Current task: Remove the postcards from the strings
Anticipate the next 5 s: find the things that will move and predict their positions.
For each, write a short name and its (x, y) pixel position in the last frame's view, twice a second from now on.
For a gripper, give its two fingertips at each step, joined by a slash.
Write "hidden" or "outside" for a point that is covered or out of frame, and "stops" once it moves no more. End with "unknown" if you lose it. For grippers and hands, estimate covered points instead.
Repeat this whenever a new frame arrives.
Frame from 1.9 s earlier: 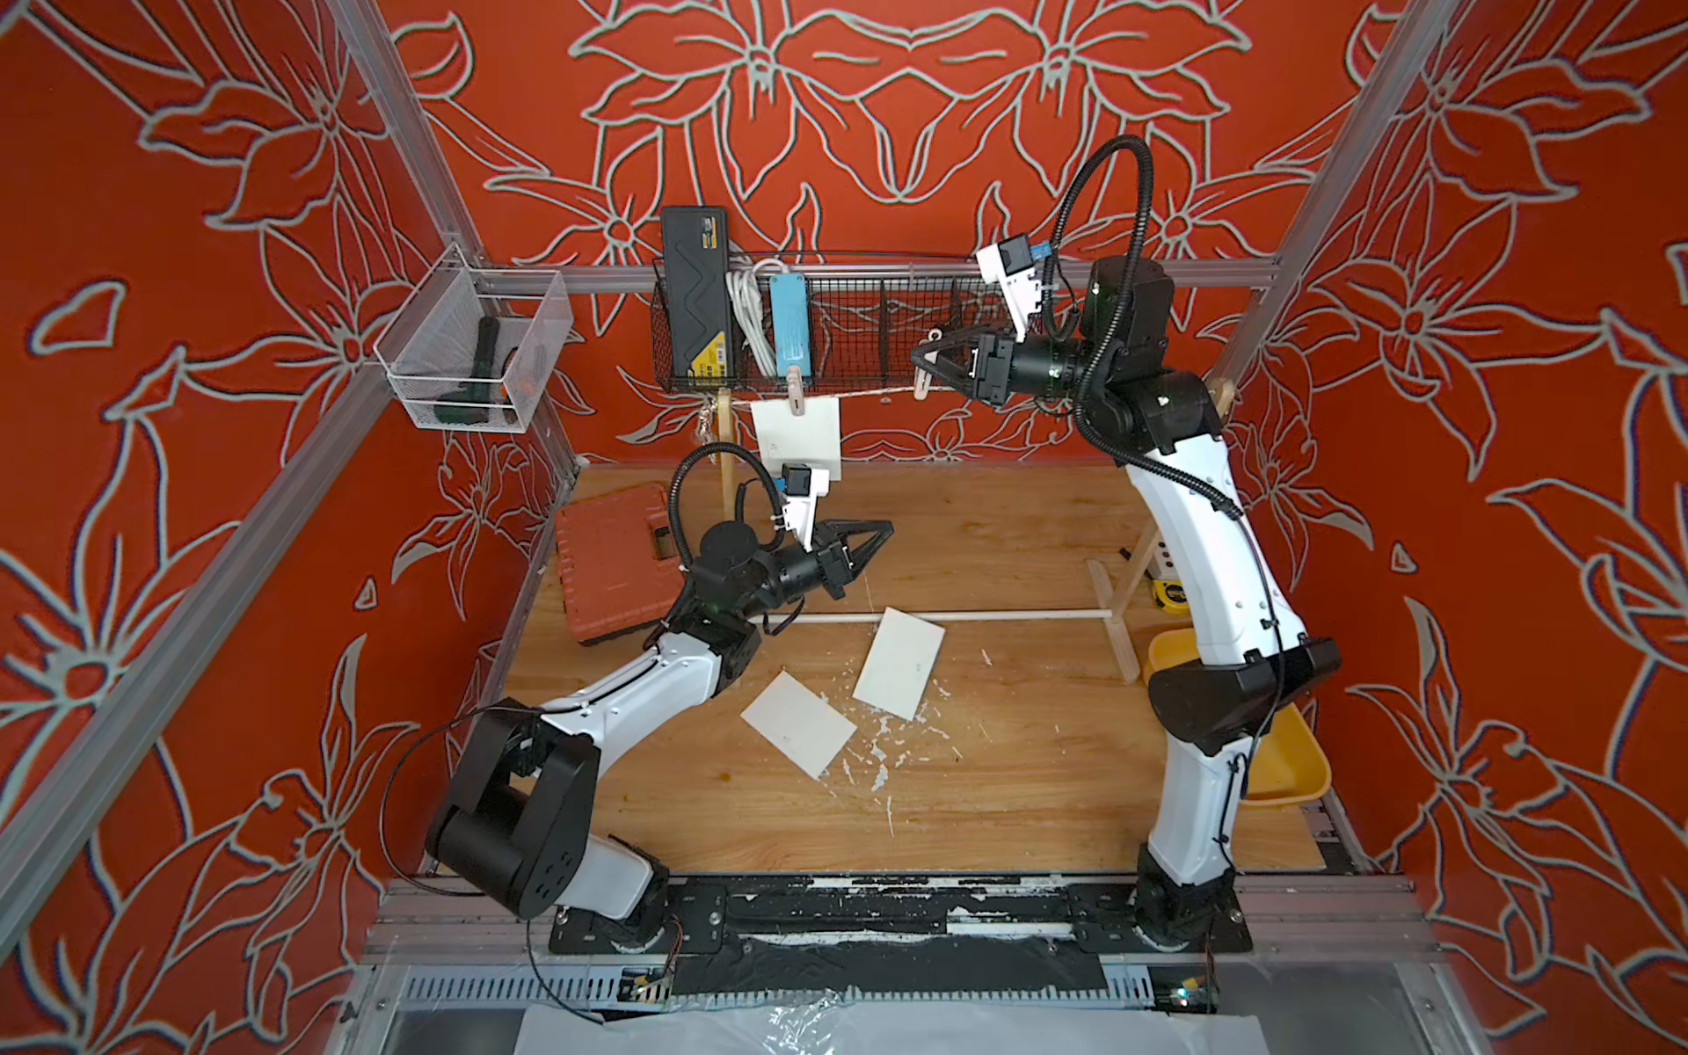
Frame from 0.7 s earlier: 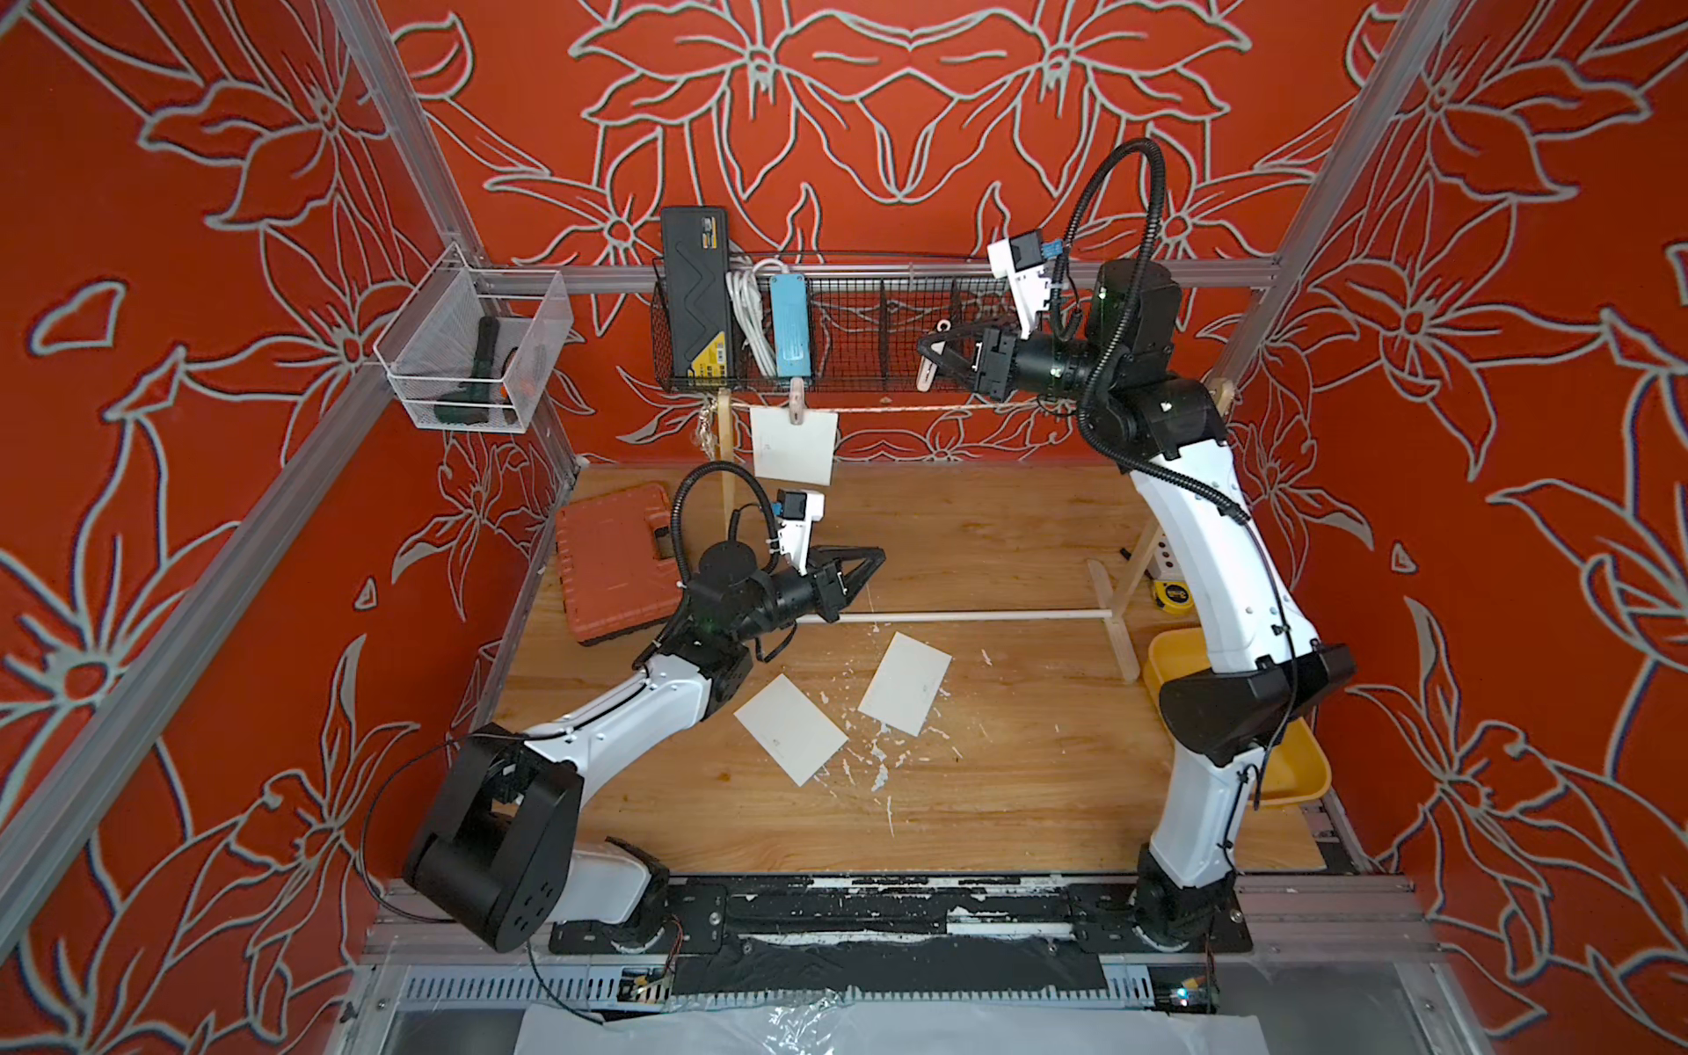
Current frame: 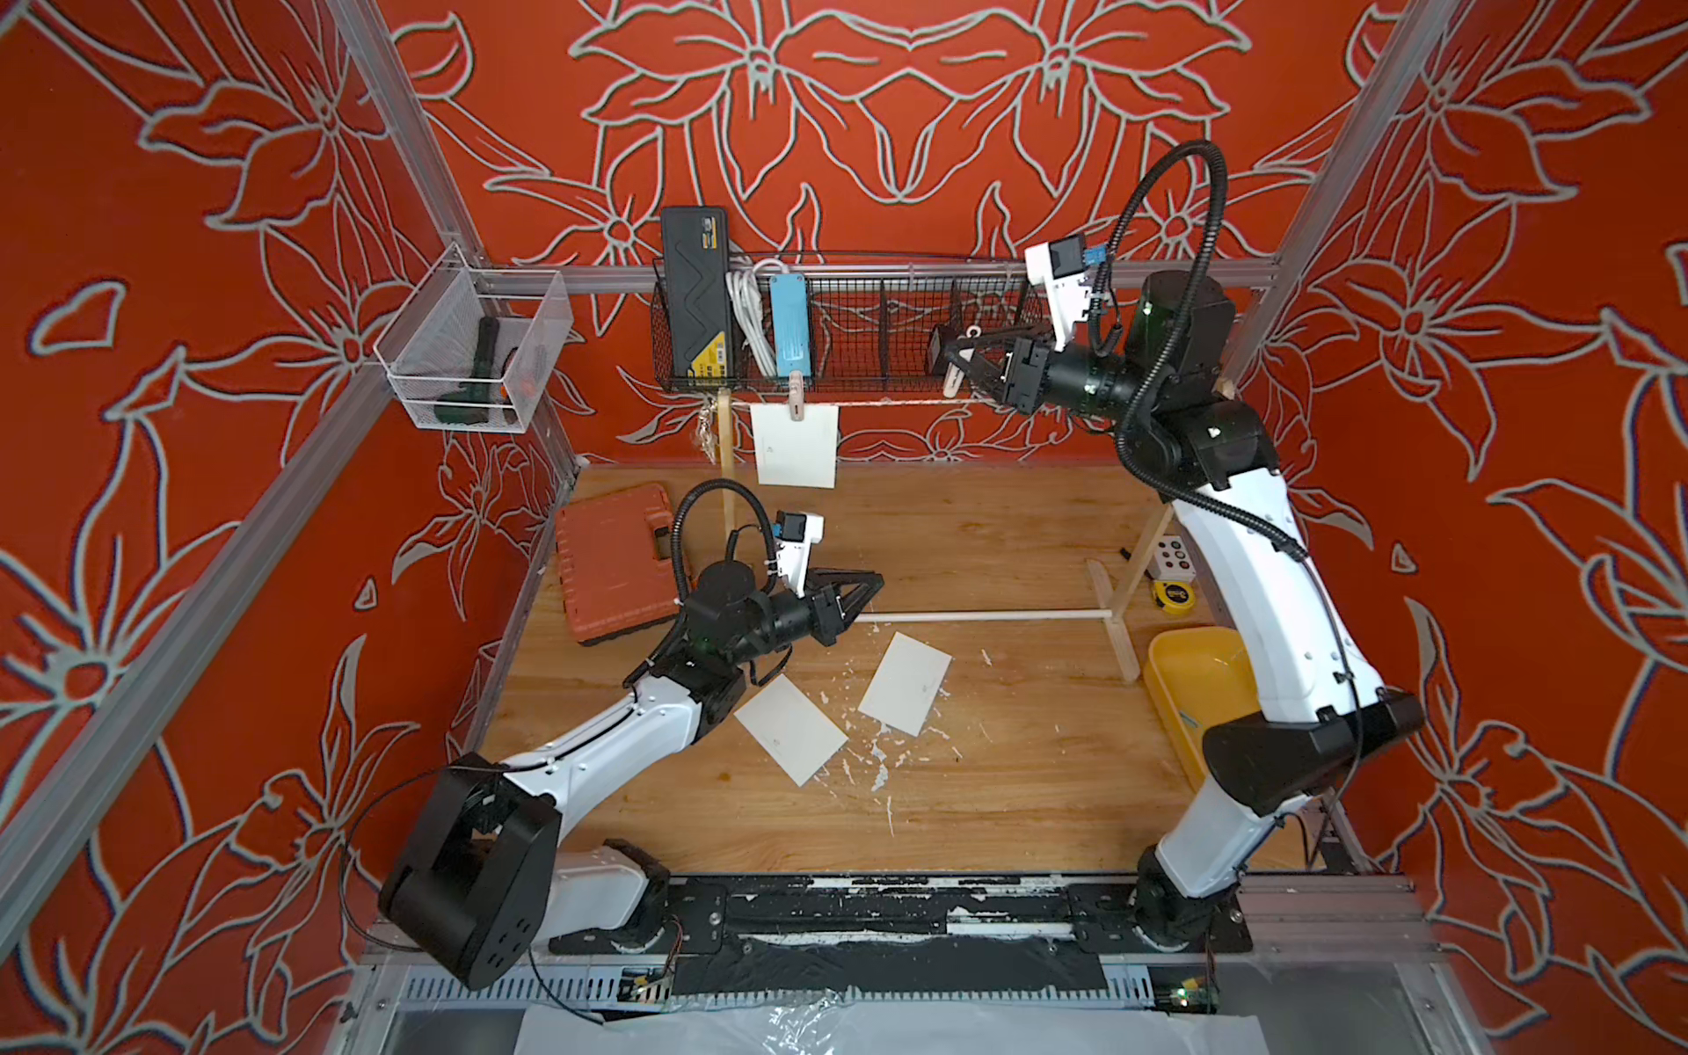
pale pink clothespin: (960, 364) (1050, 451) hidden hidden hidden hidden hidden hidden hidden hidden hidden
robot's left gripper: (875, 578)/(882, 581) (857, 610)/(866, 615) (860, 628)/(871, 634) (868, 654)/(880, 660) (863, 661)/(875, 667) (850, 660)/(866, 667) (828, 644)/(860, 654) (809, 594)/(858, 601) (819, 545)/(857, 546) (820, 495)/(853, 495) (820, 487)/(851, 483)
robot's right gripper: (949, 348)/(960, 342) (1037, 434)/(1053, 427) (1134, 570)/(1157, 573) (1204, 645)/(1227, 659) (1235, 678)/(1255, 698) (1220, 666)/(1255, 707) (1173, 617)/(1213, 656) (1091, 577)/(1149, 592) (1046, 577)/(1085, 558) (1037, 591)/(1067, 560) (1035, 591)/(1063, 558)

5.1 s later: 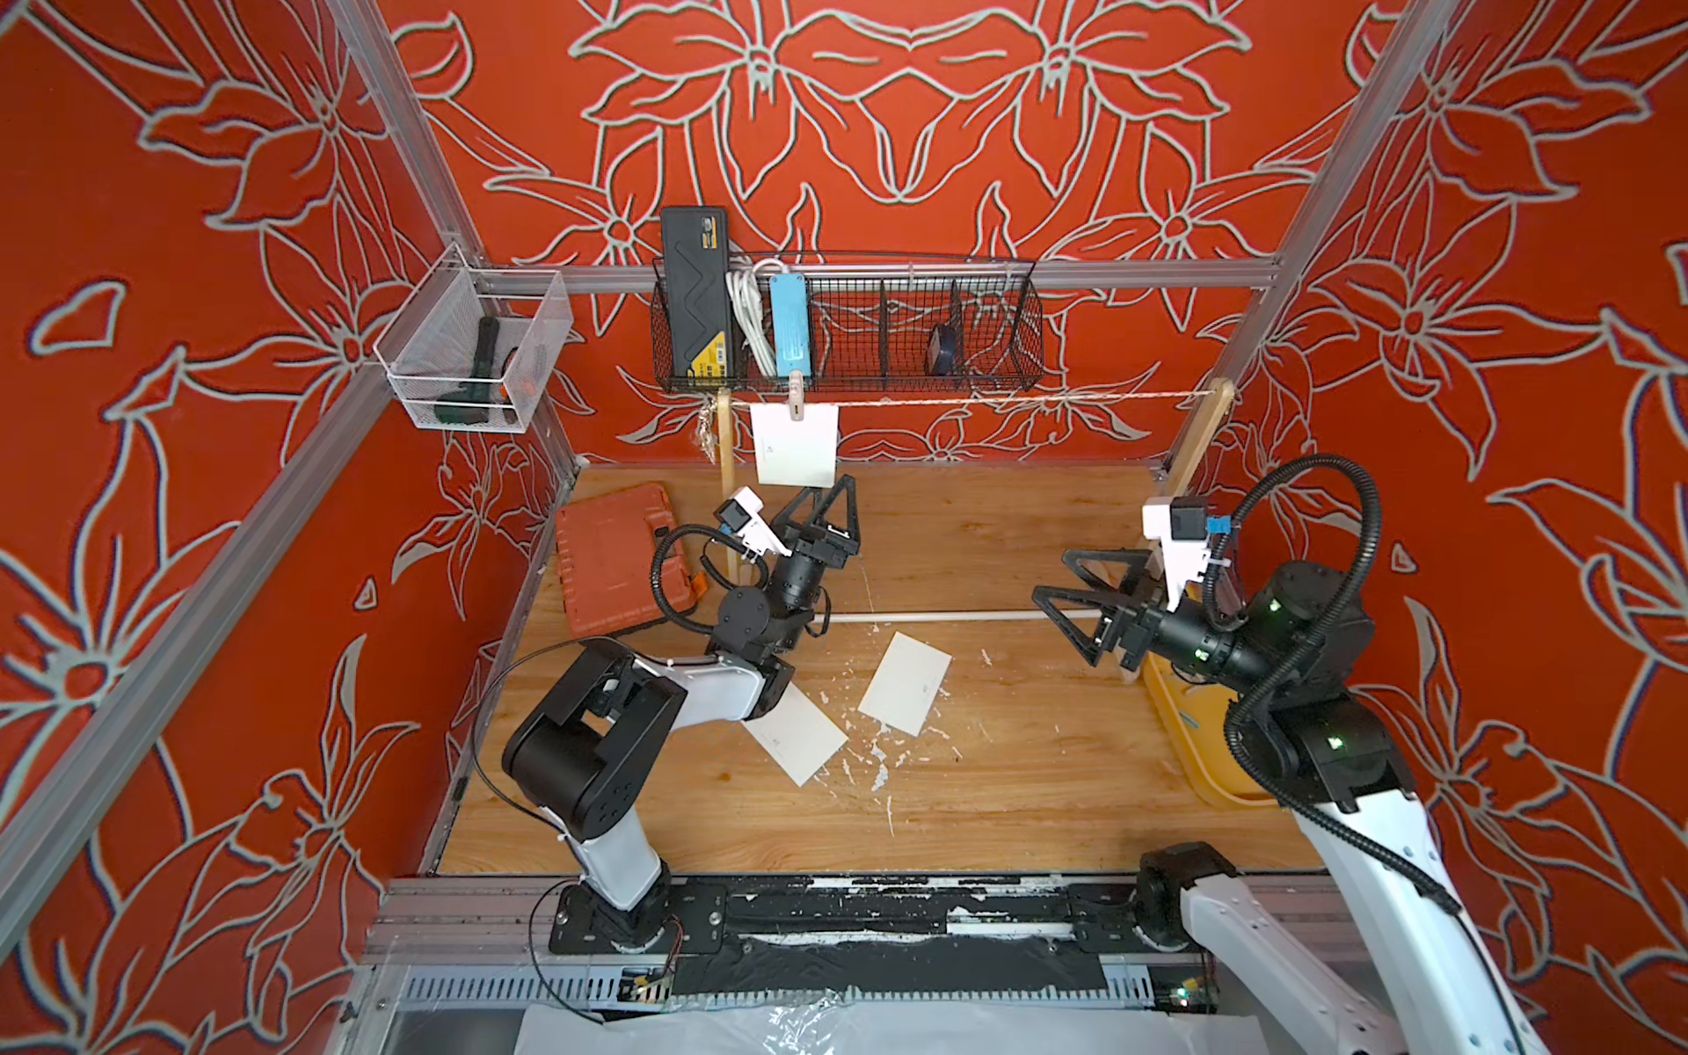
robot's left gripper: (820, 482)/(851, 479) (833, 491)/(864, 495) (825, 489)/(859, 494) (817, 478)/(850, 478) (823, 474)/(851, 477) (815, 485)/(837, 490) (814, 498)/(822, 500) stops
robot's right gripper: (1035, 591)/(1062, 557) (1035, 590)/(1062, 554) (1036, 588)/(1062, 552) (1036, 589)/(1062, 552) (1035, 589)/(1062, 553) (1033, 589)/(1059, 554) (1033, 583)/(1058, 550) (998, 560)/(1025, 521) (908, 418)/(938, 381) (837, 371)/(863, 346) (795, 377)/(812, 357)

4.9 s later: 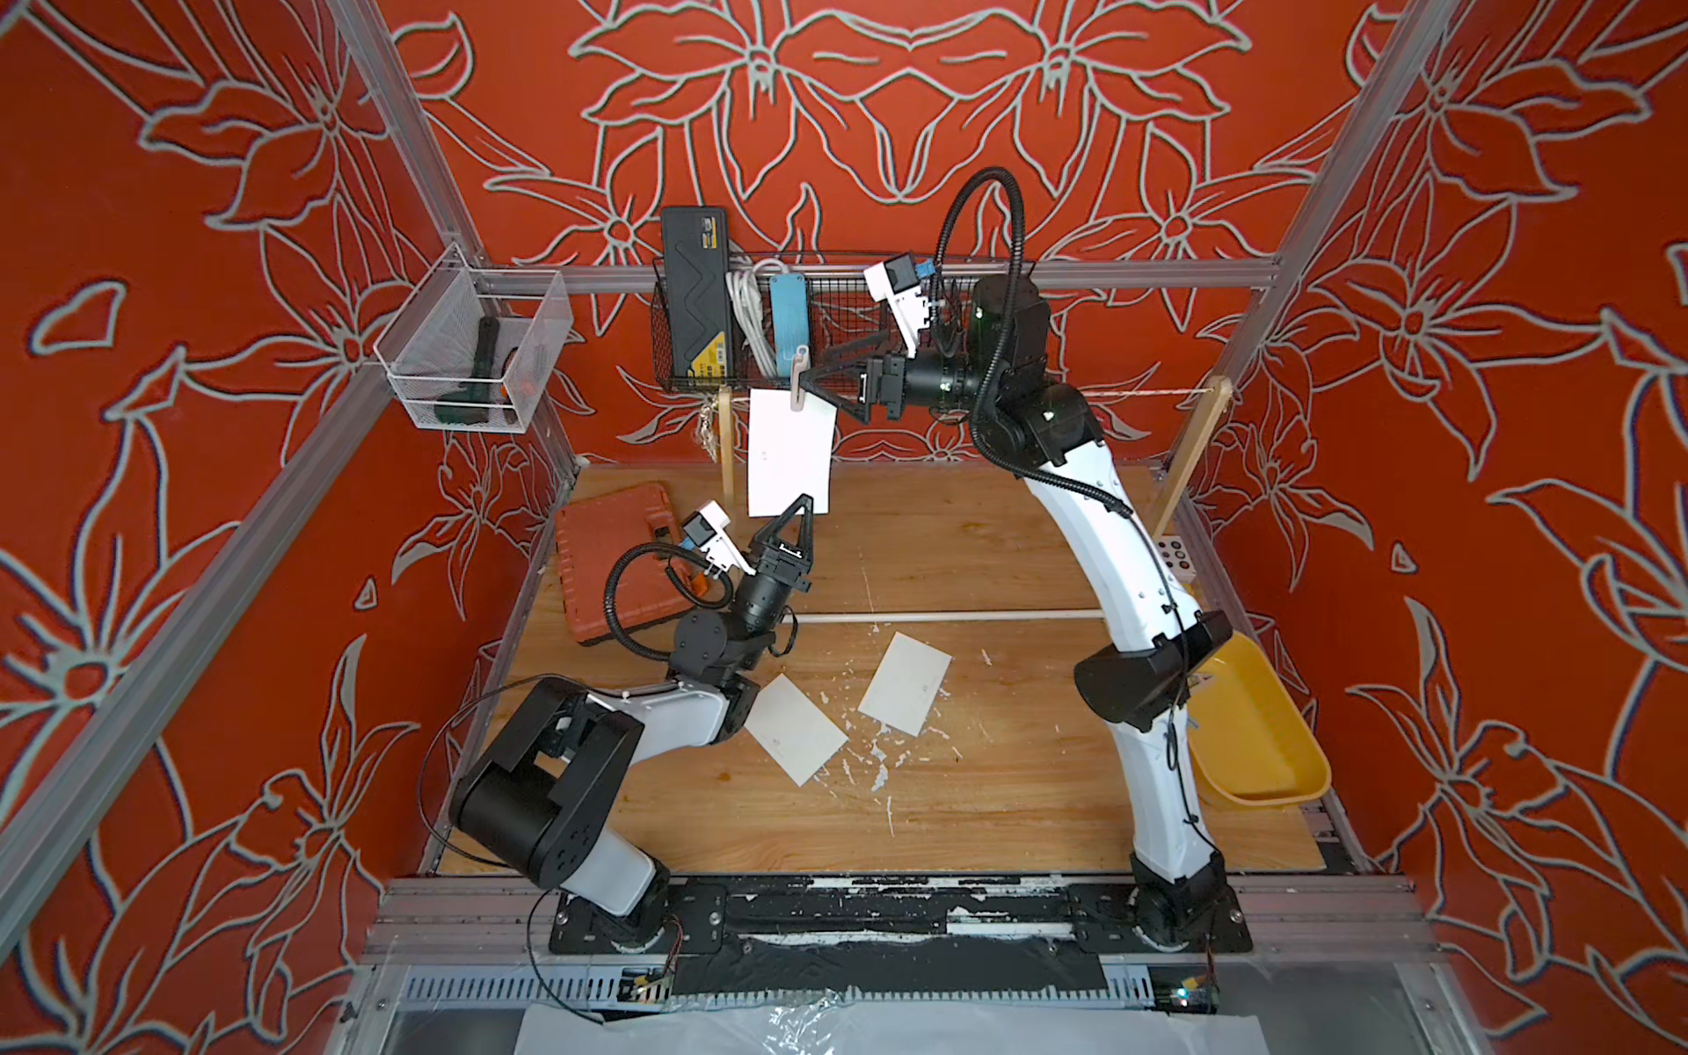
white postcard: (791, 451) (791, 454) (791, 456) (791, 456) (793, 456) (794, 456) (796, 456) (799, 462) (805, 495) (810, 512) (812, 517)
pale pink clothespin: (797, 377) (797, 378) (797, 379) (797, 380) (798, 380) (799, 380) (799, 376) (799, 375) (801, 371) (807, 359) (823, 346)
robot's left gripper: (809, 498)/(810, 498) (809, 498)/(810, 499) (811, 500)/(812, 500) (812, 501)/(813, 501) (812, 499)/(813, 499) (812, 499)/(813, 500) (814, 500)/(814, 501) (816, 508)/(816, 508) (817, 535)/(817, 535) (818, 545)/(819, 545) (821, 551)/(822, 552)
robot's right gripper: (803, 377)/(822, 356) (783, 375)/(794, 358) (780, 378)/(789, 362) (782, 375)/(788, 364) (783, 371)/(788, 363) (784, 368)/(789, 361) (786, 360)/(793, 354) (787, 360)/(793, 353) (787, 359)/(794, 352) (794, 341)/(801, 336) (811, 328)/(819, 322)

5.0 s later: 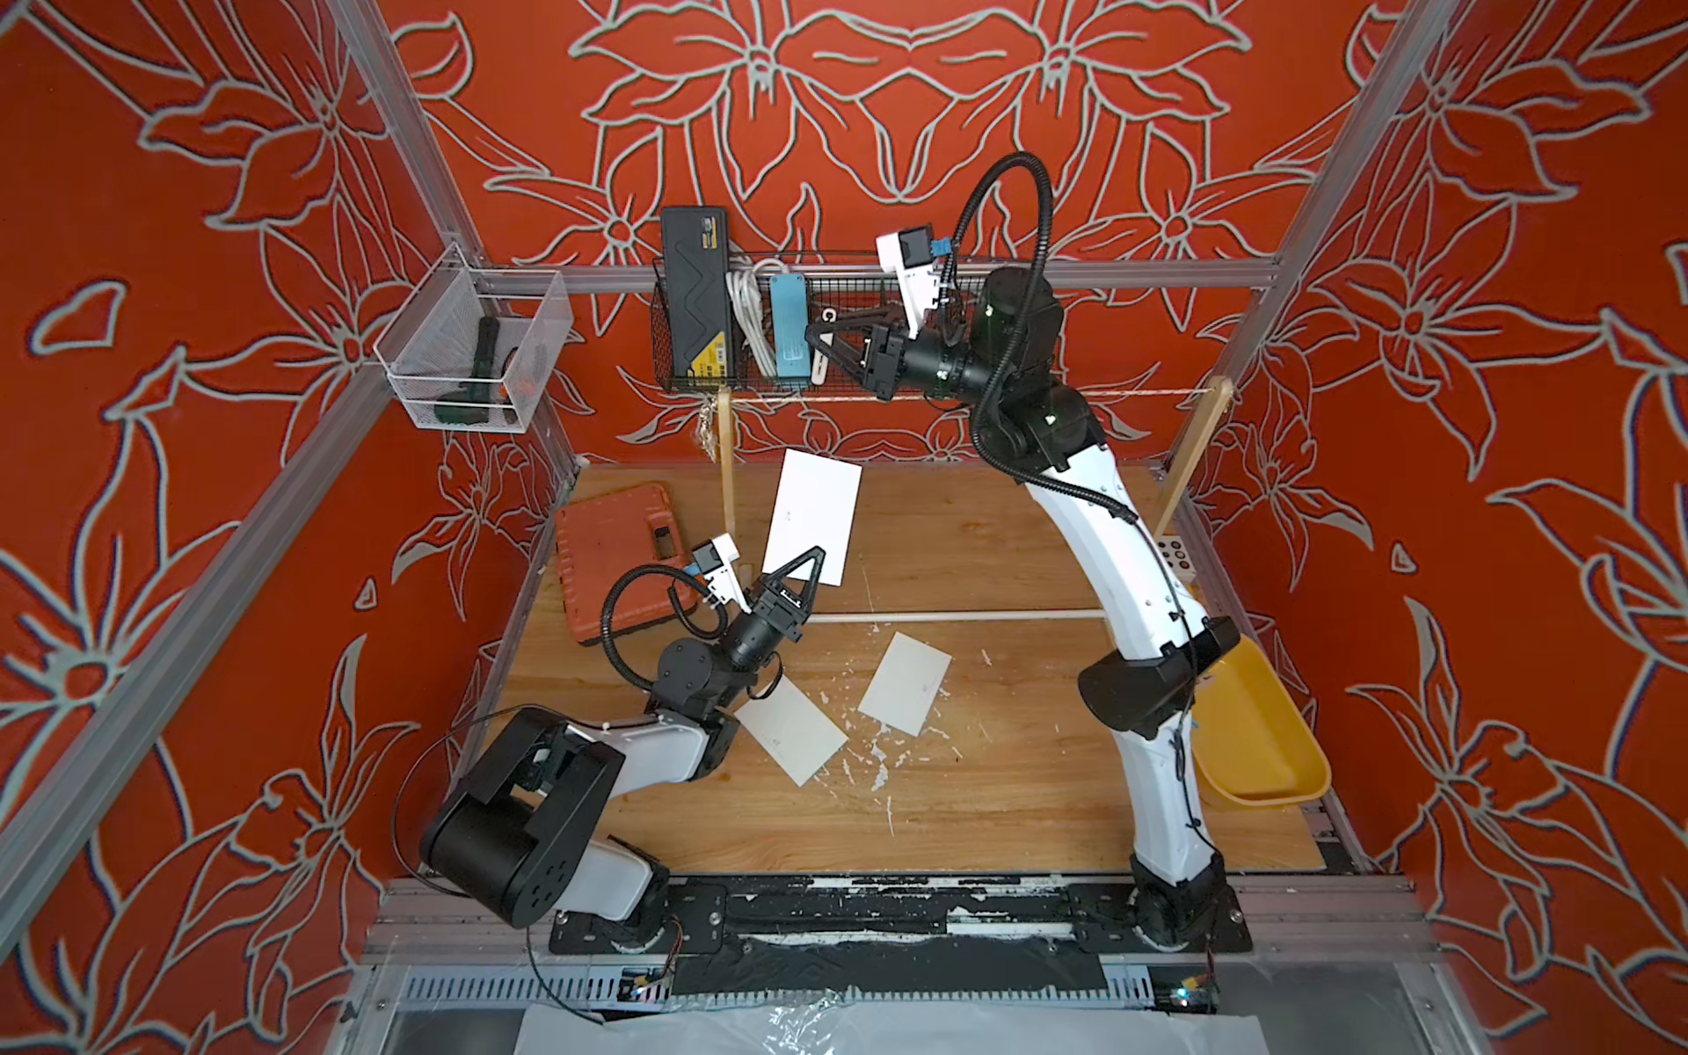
white postcard: (812, 517) (844, 543) (919, 627) (991, 673) (999, 704) stops
pale pink clothespin: (823, 346) (854, 356) (931, 440) (987, 494) (999, 508) (1021, 512) (1048, 529) (1076, 554) hidden hidden hidden
robot's left gripper: (821, 551)/(822, 552) (850, 577)/(851, 577) (918, 652)/(919, 653) (984, 702)/(985, 702) (990, 722)/(1001, 721) (967, 715)/(995, 716) (944, 724)/(981, 732) (922, 710)/(961, 725) (869, 671)/(914, 691) (837, 644)/(884, 663) (841, 645)/(887, 666)
robot's right gripper: (811, 328)/(819, 322) (840, 340)/(848, 332) (913, 424)/(922, 413) (976, 487)/(988, 477) (985, 493)/(998, 483) (1006, 495)/(1019, 486) (1035, 514)/(1049, 507) (1059, 534)/(1075, 528) (1114, 587)/(1136, 590) (1175, 619)/(1196, 631) (1236, 651)/(1255, 668)

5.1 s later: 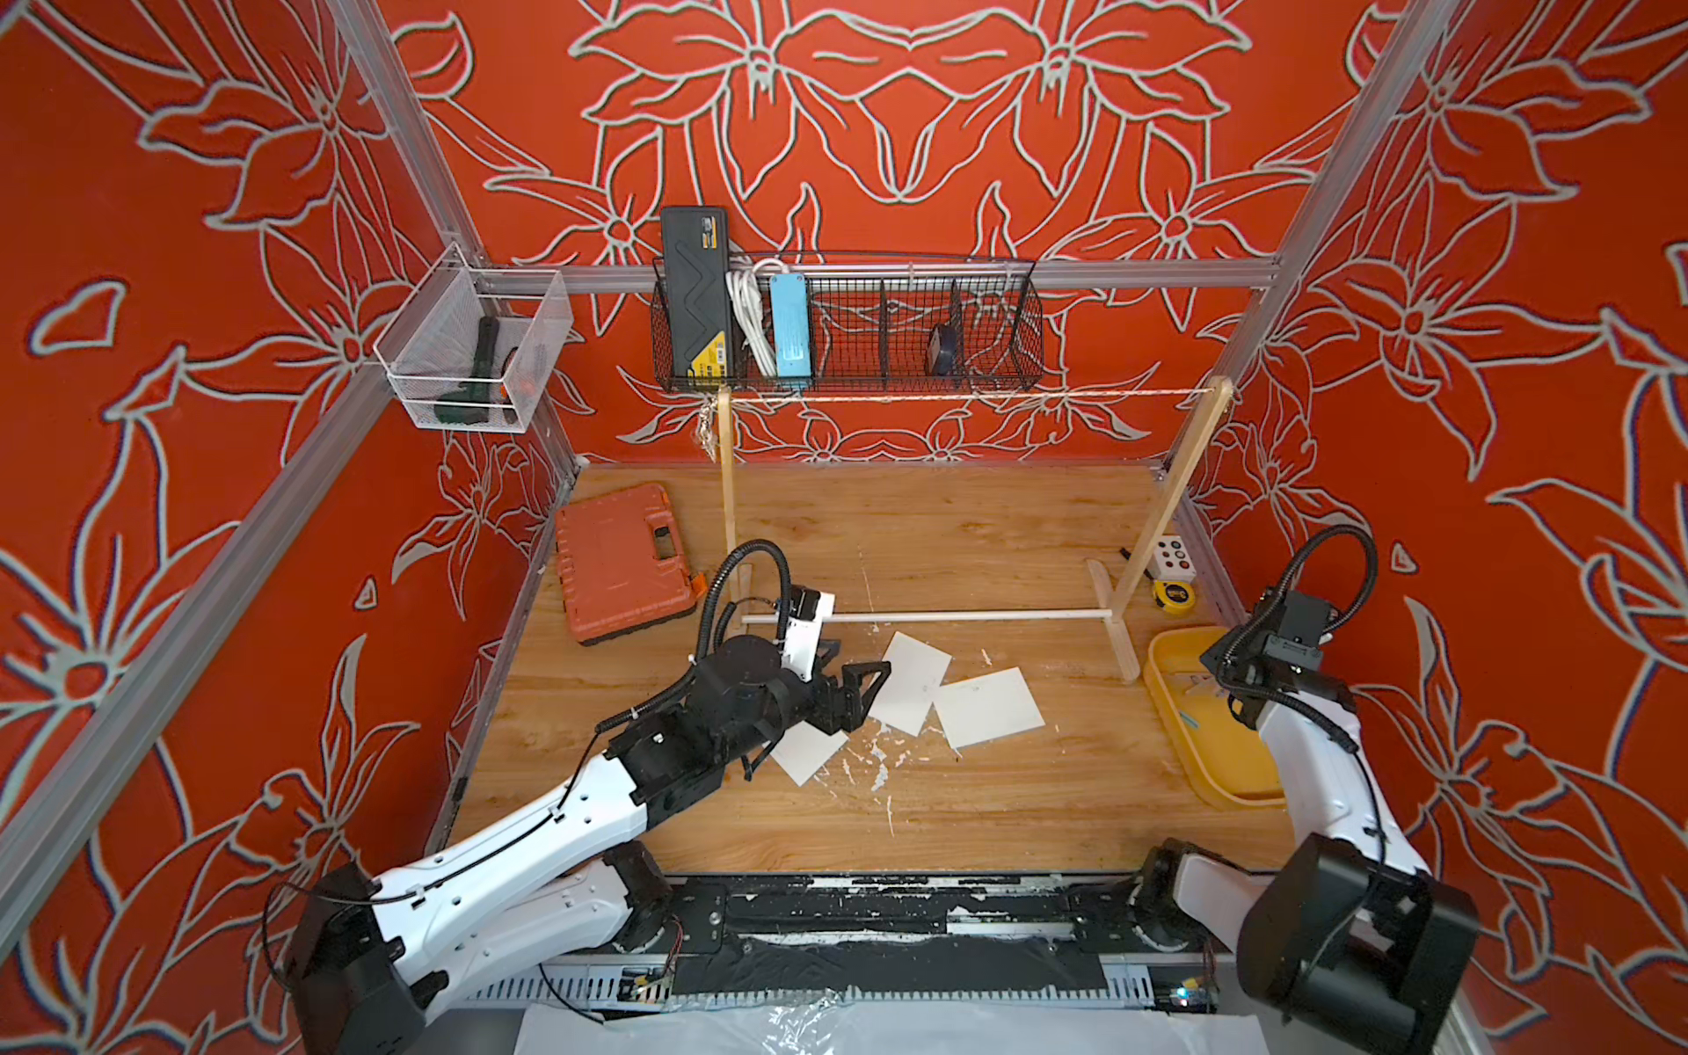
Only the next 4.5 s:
robot's left gripper: (842, 646)/(889, 667) (845, 648)/(890, 669) (834, 642)/(883, 660) (756, 632)/(819, 633) (649, 629)/(715, 608) (623, 640)/(685, 619) (638, 646)/(701, 635) stops
robot's right gripper: (1239, 660)/(1257, 678) (1230, 680)/(1258, 710) (1210, 633)/(1262, 682) (1107, 610)/(1175, 638) (1049, 600)/(1119, 600) (1068, 602)/(1136, 597) (1097, 620)/(1165, 625) stops

